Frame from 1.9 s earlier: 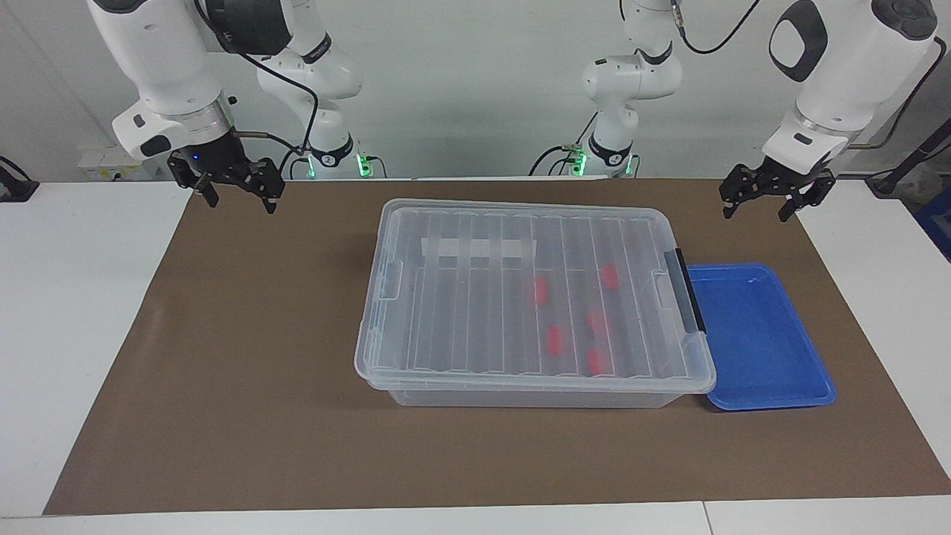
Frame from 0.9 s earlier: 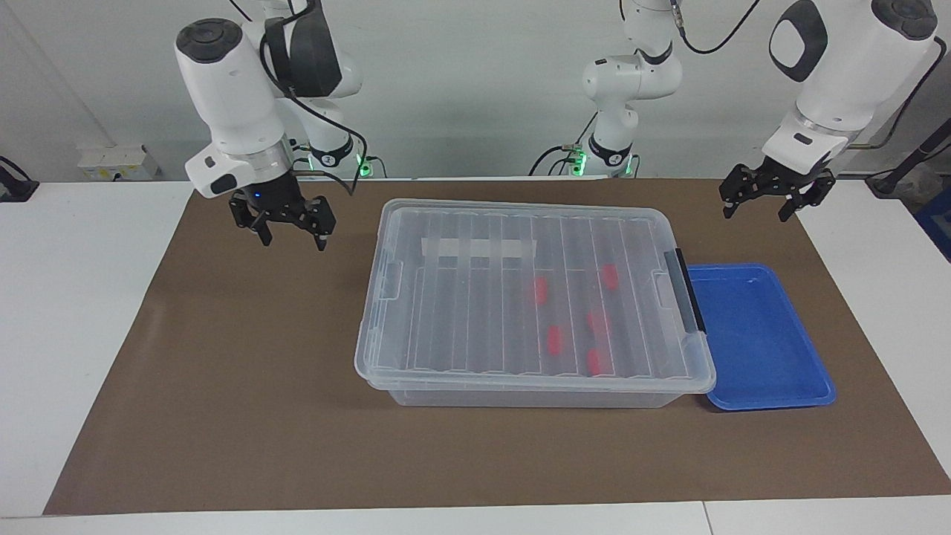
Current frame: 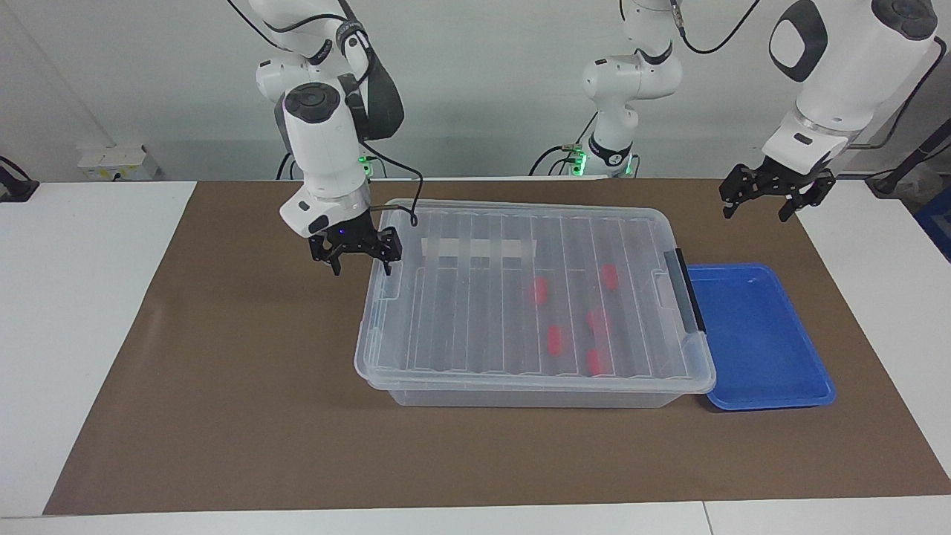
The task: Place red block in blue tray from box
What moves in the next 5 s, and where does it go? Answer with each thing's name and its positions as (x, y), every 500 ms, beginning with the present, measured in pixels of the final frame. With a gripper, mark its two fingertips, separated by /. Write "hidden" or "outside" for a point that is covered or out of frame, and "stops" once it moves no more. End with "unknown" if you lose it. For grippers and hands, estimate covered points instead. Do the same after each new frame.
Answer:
clear plastic lid: (530, 291) (528, 291) (480, 290) (439, 288) (415, 288) (407, 288) stops
robot's left gripper: (731, 214)/(783, 216) (731, 214)/(783, 216) (731, 214)/(783, 216) (731, 214)/(783, 216) (731, 214)/(783, 216) (680, 220)/(730, 216) (624, 233)/(671, 227) (587, 281)/(629, 275) (584, 307)/(624, 301) (583, 324)/(622, 319) (581, 328)/(618, 324)
robot's right gripper: (340, 272)/(386, 272) (335, 269)/(381, 269) (288, 271)/(335, 267) (248, 277)/(296, 268) (225, 278)/(273, 267) (218, 278)/(266, 267) (214, 268)/(264, 262) (246, 239)/(296, 244) (232, 220)/(284, 227) (224, 205)/(276, 213) (214, 201)/(265, 209)

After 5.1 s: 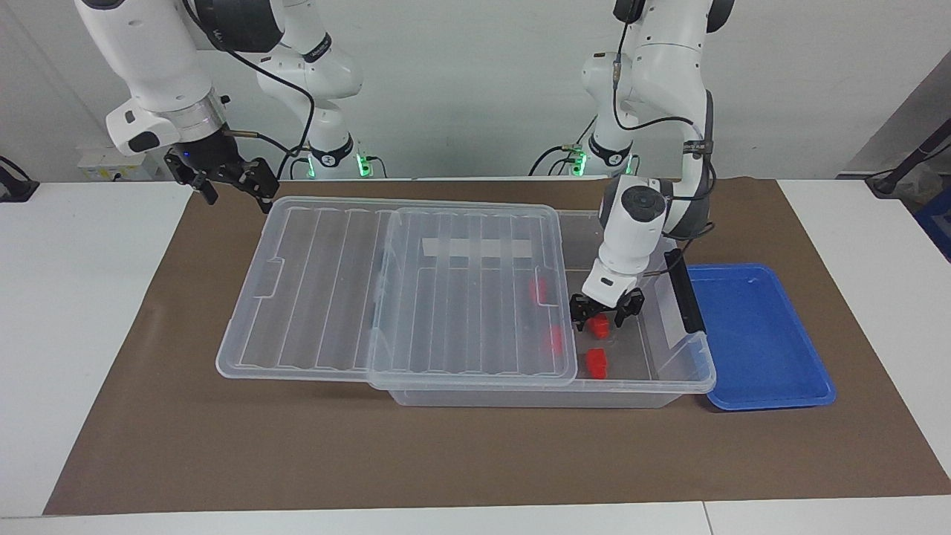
red block: (597, 322) (601, 324) (621, 309) (690, 262) (787, 252) (772, 284) (743, 308) (731, 321) stops
robot's left gripper: (581, 329)/(616, 325) (591, 328)/(606, 326) (611, 310)/(626, 308) (678, 260)/(695, 257) (782, 248)/(799, 247) (756, 286)/(772, 286) (732, 309)/(747, 310) (723, 321)/(738, 324) (729, 322)/(745, 324) (729, 313)/(772, 319) (745, 254)/(793, 259)
robot's right gripper: (215, 200)/(266, 209) (218, 200)/(269, 208) (216, 200)/(267, 209) (216, 200)/(267, 209) (216, 200)/(267, 209) (216, 200)/(267, 209) (216, 200)/(267, 209) (205, 218)/(232, 222) (198, 257)/(198, 257) (211, 265)/(211, 265) (239, 271)/(239, 271)

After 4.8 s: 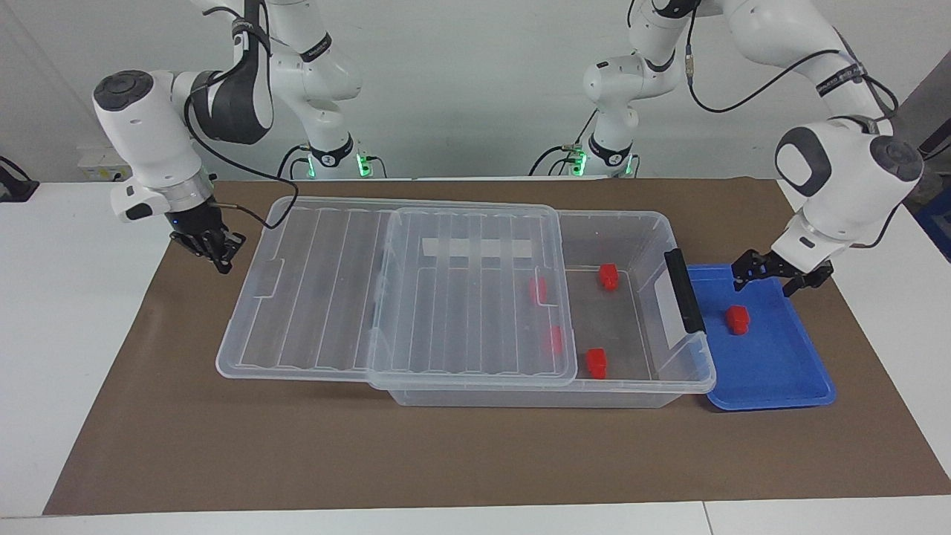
clear plastic lid: (407, 288) (423, 288) (452, 288) (499, 290) (524, 291) (530, 291) stops
robot's left gripper: (741, 288)/(787, 293) (741, 211)/(792, 215) (689, 178)/(740, 184) stops
robot's right gripper: (225, 269)/(226, 270) (253, 271)/(253, 271) (292, 270)/(292, 270) (342, 262)/(343, 262) (372, 254)/(373, 253) (373, 256)/(374, 255) (363, 264)/(364, 264) (363, 273)/(363, 273) stops

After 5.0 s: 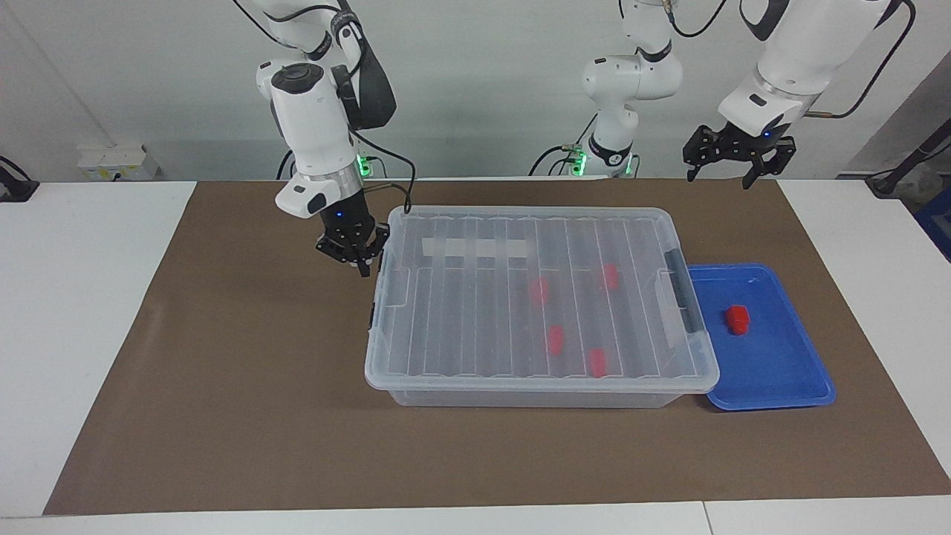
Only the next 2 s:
robot's right gripper: (366, 274)/(366, 274) (294, 262)/(318, 261) (210, 225)/(263, 230) (179, 215)/(232, 223) (196, 201)/(249, 208)

